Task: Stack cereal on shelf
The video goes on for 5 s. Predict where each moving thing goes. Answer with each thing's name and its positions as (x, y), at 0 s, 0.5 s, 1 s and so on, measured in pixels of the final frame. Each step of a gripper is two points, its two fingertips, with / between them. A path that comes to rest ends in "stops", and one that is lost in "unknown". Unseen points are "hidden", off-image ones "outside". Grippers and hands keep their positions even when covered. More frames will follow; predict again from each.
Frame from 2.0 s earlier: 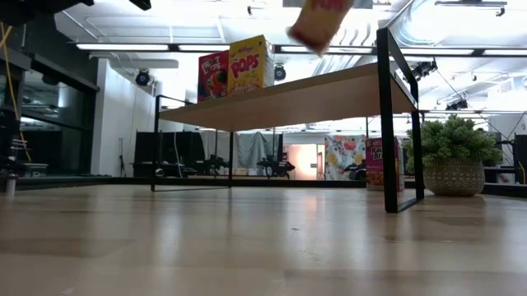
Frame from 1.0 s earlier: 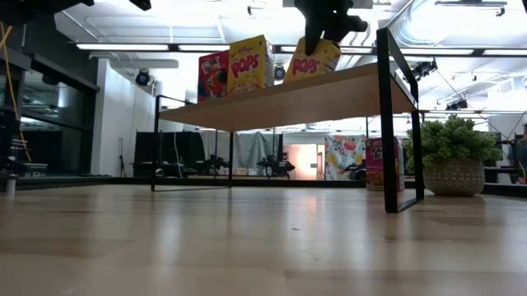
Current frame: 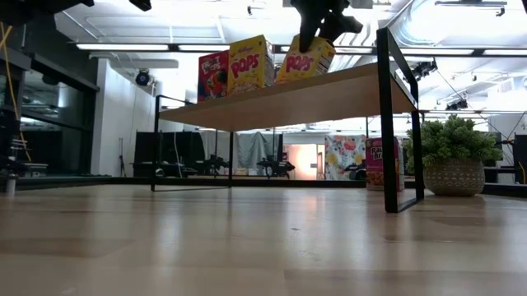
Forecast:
yellow Corn Pops cereal box: (305, 65) (305, 65) (301, 66) (291, 68) (287, 69) (287, 69) (287, 69) (285, 69) (279, 70) (274, 71) (269, 71)
robot's right gripper: (302, 53)/(313, 60) (302, 53)/(313, 60) (300, 53)/(314, 60) (285, 44)/(301, 56) (296, 26)/(308, 38) (356, 41)/(363, 40) (327, 71)/(328, 72) (305, 83)/(305, 83) (297, 96)/(297, 96) (292, 90)/(292, 90) (282, 88)/(282, 88)

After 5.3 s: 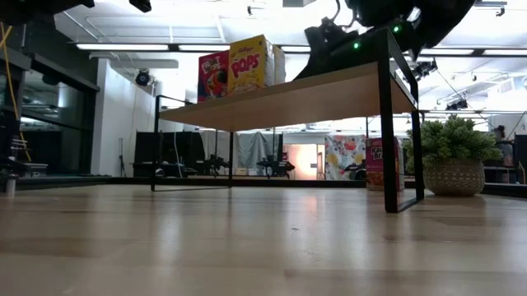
purple Raisin Bran cereal box: hidden hidden hidden hidden hidden hidden hidden hidden hidden (284, 2) (285, 16)
robot's left gripper: outside outside outside outside outside outside outside outside outside outside (280, 40)/(271, 40)
robot's right gripper: (287, 89)/(287, 89) (318, 54)/(318, 54) (333, 59)/(333, 60) (334, 63)/(334, 63) (336, 65)/(336, 65) (338, 70)/(338, 70) (335, 83)/(335, 83) (335, 85)/(335, 85) (335, 85)/(335, 85) (335, 59)/(335, 59) outside

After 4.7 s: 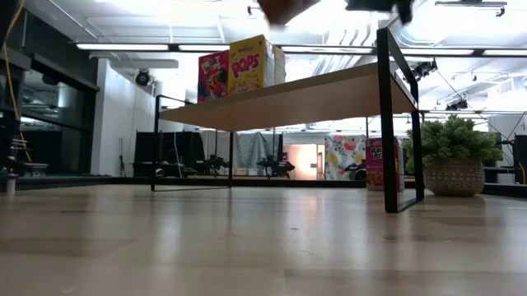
purple Raisin Bran cereal box: (284, 2) (285, 26) (286, 50) (290, 57) (297, 60) (301, 61) (301, 61) (300, 60) (298, 59) (299, 60) (297, 56)
robot's left gripper: outside (285, 56)/(275, 57) (291, 58)/(279, 60) (300, 52)/(287, 57) (302, 36)/(290, 41) (291, 23)/(281, 32) outside (199, 9)/(199, 9) (189, 12)/(189, 12) stops
robot's right gripper: (344, 10)/(344, 10) outside outside outside outside (351, 0)/(351, 0) (341, 40)/(341, 40) (321, 81)/(321, 81) (307, 98)/(307, 98) (301, 94)/(301, 94) (302, 91)/(302, 91)

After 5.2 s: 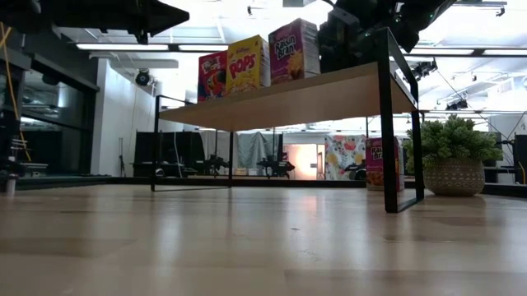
purple Raisin Bran cereal box: (385, 164) (385, 164) (385, 164) (385, 164) (385, 164) (385, 164) (385, 164) (387, 163) (358, 73) (347, 60) (338, 54)
robot's right gripper: (301, 88)/(301, 88) (297, 86)/(297, 86) (293, 76)/(293, 76) (322, 91)/(322, 91) (358, 113)/(369, 115) (365, 135)/(382, 135) (378, 159)/(392, 155) (380, 157)/(387, 155) (352, 68)/(358, 73) (340, 34)/(347, 42) (329, 55)/(337, 61)

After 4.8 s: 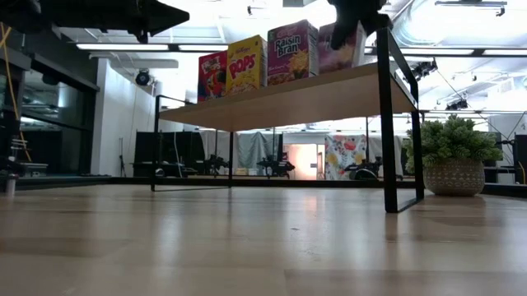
purple Raisin Bran cereal box: (340, 53) (334, 55) (328, 57) (325, 59) (323, 60) (321, 61) (321, 61) (311, 61) stops
robot's left gripper: (189, 15)/(189, 15) (189, 15)/(189, 15) (189, 15)/(189, 15) (189, 16)/(189, 15) (189, 15)/(189, 15) (189, 17)/(189, 17) (189, 18)/(189, 18) (189, 16)/(189, 16) (189, 18)/(189, 18) (176, 8)/(176, 8) (106, 4)/(106, 4)
robot's right gripper: (333, 49)/(341, 55) (325, 55)/(332, 61) (319, 55)/(327, 61) (307, 51)/(319, 63) (306, 42)/(316, 52) (320, 9)/(326, 23) (368, 70)/(369, 72) (336, 75)/(336, 75) (348, 72)/(348, 72) (367, 65)/(367, 65) (367, 66)/(367, 66)

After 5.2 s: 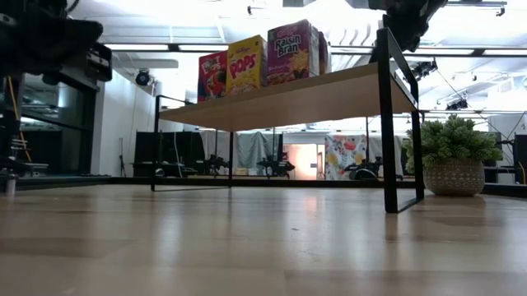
robot's left gripper: (99, 25)/(99, 25) (102, 40)/(102, 40) stops
robot's right gripper: (368, 66)/(368, 66) (392, 80)/(392, 80) (416, 54)/(416, 54) (418, 66)/(417, 66) stops

